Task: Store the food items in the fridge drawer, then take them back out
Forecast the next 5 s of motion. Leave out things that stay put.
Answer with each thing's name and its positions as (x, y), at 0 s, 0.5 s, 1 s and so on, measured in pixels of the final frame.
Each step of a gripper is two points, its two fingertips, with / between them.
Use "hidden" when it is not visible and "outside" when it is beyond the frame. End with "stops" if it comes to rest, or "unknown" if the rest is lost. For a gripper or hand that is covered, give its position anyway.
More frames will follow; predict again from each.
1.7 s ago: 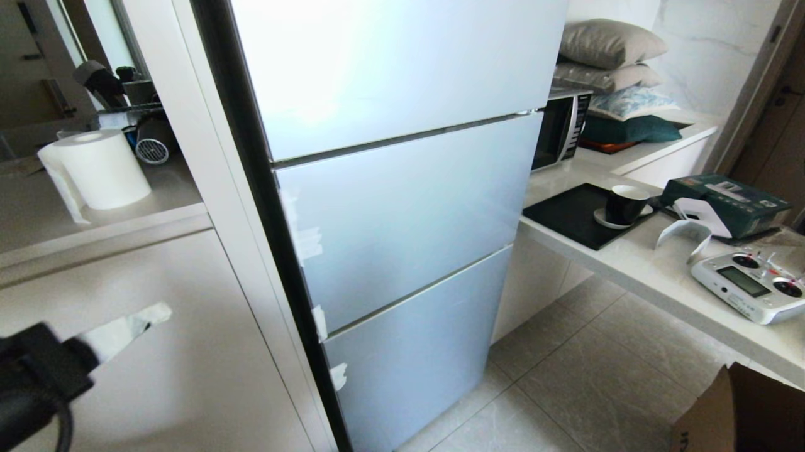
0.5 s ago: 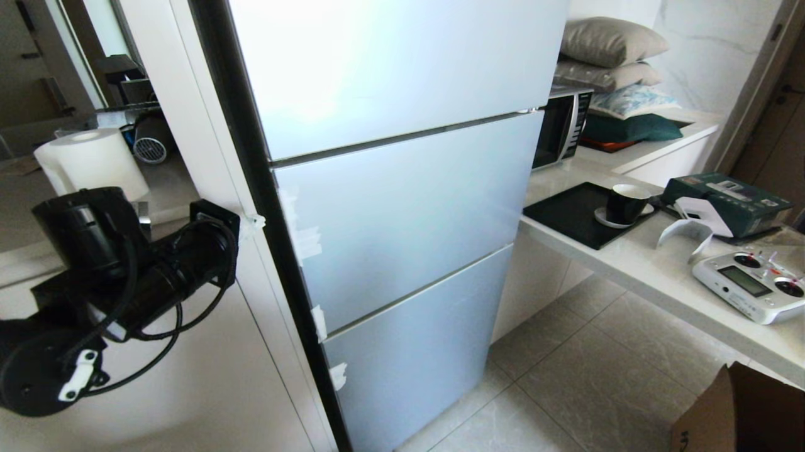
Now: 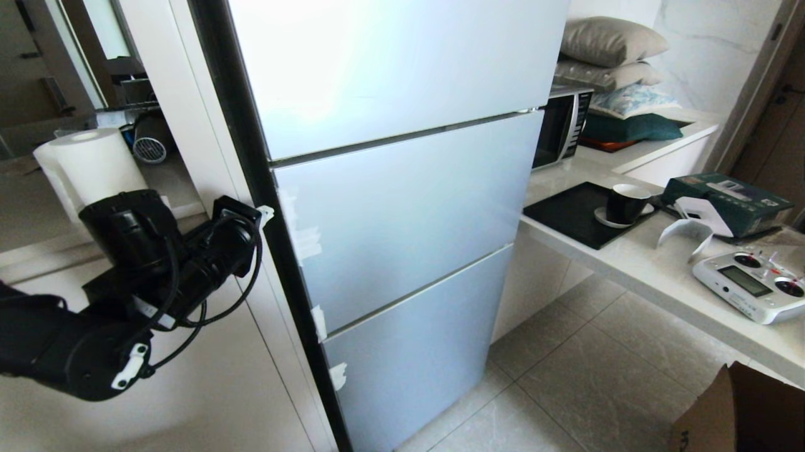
silver fridge door: (409, 223) (409, 223) (409, 223) (409, 223) (409, 223) (409, 223) (409, 223) (411, 225) (414, 228) (424, 234) (438, 244)
robot's left gripper: (271, 209)/(272, 207) (271, 205)/(272, 203) (273, 206)/(273, 204) (276, 210)/(276, 208) (281, 213)/(282, 211) (292, 216)/(293, 214) (299, 221)/(300, 219) (304, 223)/(304, 221) (306, 226)/(306, 224) (320, 240)/(321, 239) (339, 266)/(340, 265)

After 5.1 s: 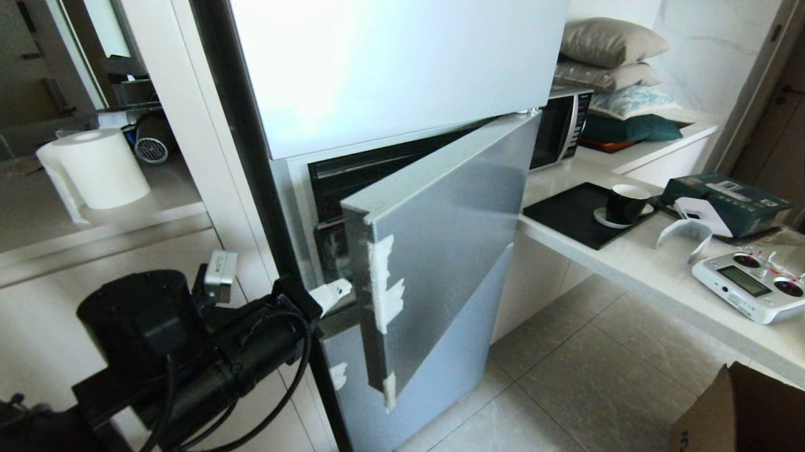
silver fridge door: (449, 249) (561, 277) (598, 265) (631, 251) (653, 241) (649, 246) (646, 251) (645, 252) (646, 251) (652, 244) (655, 240)
robot's left gripper: (347, 282)/(348, 281) (361, 315)/(362, 314) (283, 273)/(285, 273) (56, 369)/(60, 369) outside outside stops
robot's right gripper: outside outside outside outside outside outside outside (721, 281)/(723, 282) (725, 274)/(726, 275) (736, 275)/(738, 276) (711, 305)/(712, 305)

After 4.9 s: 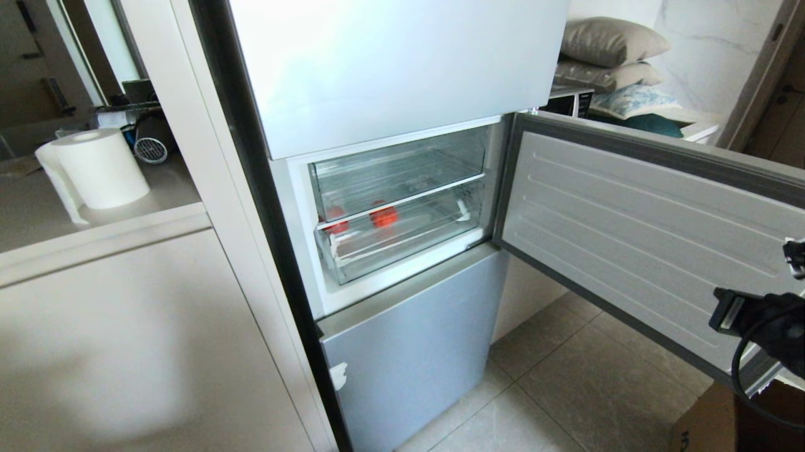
silver fridge door: (655, 240) (655, 240) (655, 240) (672, 245) (704, 254) (796, 277) (804, 288) stops
clear plastic fridge drawer: (402, 230) (402, 230) (402, 230) (416, 229) (448, 230) (559, 239) (617, 250) stops
small orange pumpkin: (384, 216) (384, 216) (384, 216) (397, 215) (426, 216) (528, 223) (579, 231) stops
red apple: (335, 221) (335, 221) (335, 221) (348, 220) (377, 219) (476, 220) (525, 225) stops
robot's right gripper: (718, 286)/(720, 286) (721, 365)/(722, 365) outside outside outside outside outside outside (665, 299)/(698, 301) (576, 274)/(615, 272) (550, 271)/(597, 267)

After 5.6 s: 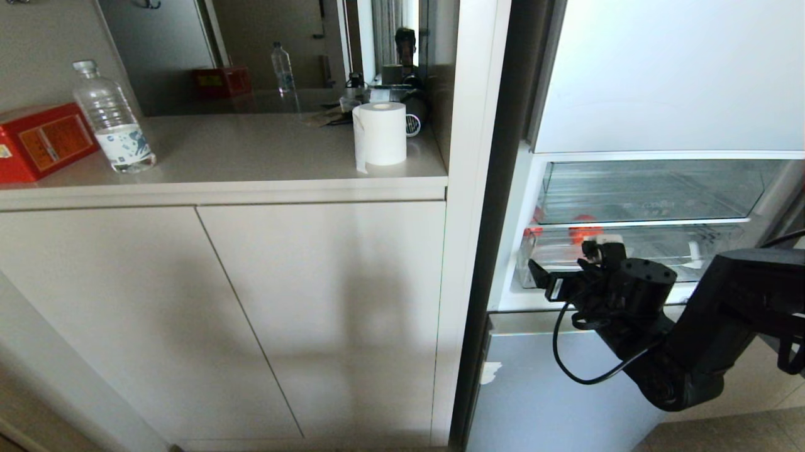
clear plastic fridge drawer: (623, 251) (623, 251) (623, 251) (623, 251) (623, 251) (623, 251) (624, 252) (639, 263) (651, 275) stops
small orange pumpkin: (584, 232) (584, 232) (584, 232) (584, 232) (584, 232) (584, 232) (586, 233) (601, 246) (613, 259) stops
red apple: (530, 226) (530, 226) (530, 226) (530, 226) (530, 226) (530, 226) (531, 227) (539, 238) (547, 249) stops
robot's right gripper: (532, 258)/(581, 257) (525, 256)/(573, 256) (525, 258)/(573, 257) (522, 253)/(569, 253) (519, 250)/(565, 250) (527, 249)/(549, 250) (534, 252)/(535, 252) (549, 274)/(551, 274) (567, 320)/(585, 321) (618, 304)/(667, 309) (638, 231)/(698, 235)

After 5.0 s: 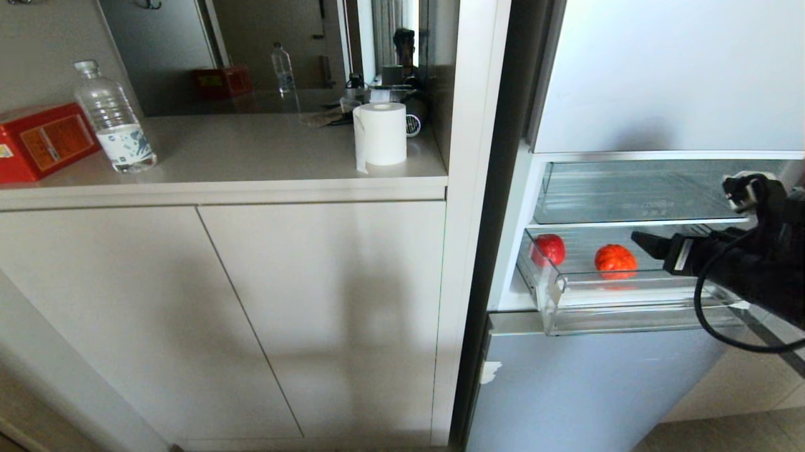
clear plastic fridge drawer: (654, 277) (654, 277) (664, 291) (673, 303) (682, 315) stops
small orange pumpkin: (616, 262) (616, 262) (630, 276) (643, 290) (655, 304) (655, 304) (655, 304) (655, 304) (655, 304) (660, 303) (708, 287)
red apple: (548, 251) (548, 251) (557, 263) (565, 276) (574, 289) stops
robot's right gripper: (638, 231)/(698, 235) (621, 244)/(676, 246) (627, 269)/(682, 273) (651, 291)/(712, 297) (654, 305)/(716, 311) (642, 276)/(701, 282) (630, 279)/(686, 285) (623, 288)/(677, 295) (620, 292)/(673, 299) (626, 296)/(665, 302) (657, 271)/(701, 277)

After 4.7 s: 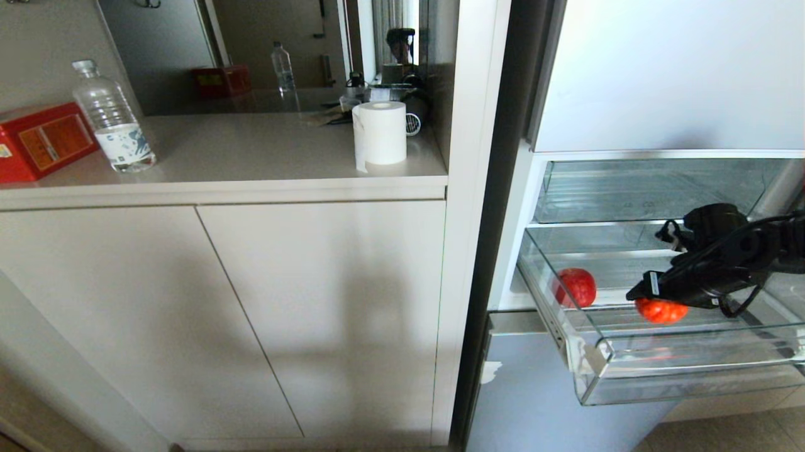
silver fridge door: (804, 289) (804, 289) (804, 289) (804, 289) (781, 281) (739, 265) (719, 258) (712, 255) (704, 252) stops
clear plastic fridge drawer: (682, 315) (682, 315) (682, 315) (682, 315) (630, 303) (533, 280) (496, 272) (490, 271) (483, 270) stops
small orange pumpkin: (662, 303) (731, 279) hidden hidden hidden hidden hidden hidden hidden hidden hidden
red apple: (574, 289) (574, 289) (574, 289) (574, 289) (533, 283) (458, 272) (429, 269) (423, 269) stops
robot's right gripper: (632, 292)/(671, 298) (678, 259)/(726, 265) (794, 246)/outside outside outside outside outside outside stops

